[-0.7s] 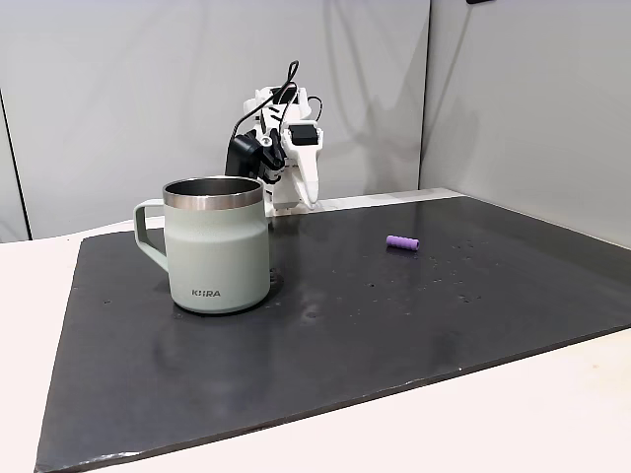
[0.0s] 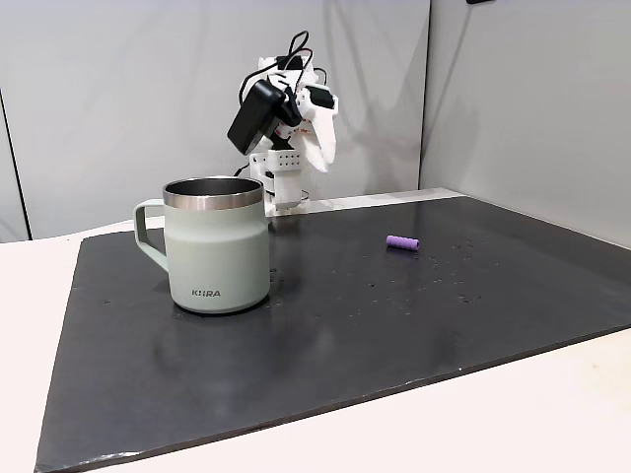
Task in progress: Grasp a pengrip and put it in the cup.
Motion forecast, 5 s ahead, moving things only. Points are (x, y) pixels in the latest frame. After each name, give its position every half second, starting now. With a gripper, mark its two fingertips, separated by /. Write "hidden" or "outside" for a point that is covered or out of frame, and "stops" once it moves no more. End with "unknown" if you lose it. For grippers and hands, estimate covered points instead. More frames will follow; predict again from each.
purple pen grip: (402, 242) (402, 242) (402, 242) (402, 242) (400, 243) (398, 243) (393, 214) (394, 175) (284, 111) (218, 145) hidden
white robot gripper: (325, 171)/(330, 163) (362, 174)/(373, 170) (378, 191)/(397, 187) (389, 213)/(416, 207) (390, 231)/(413, 224) (387, 249)/(403, 241) (387, 219)/(400, 212) (387, 179)/(404, 173) (272, 113)/(293, 111) (208, 148)/(221, 145) (187, 180)/(214, 177)

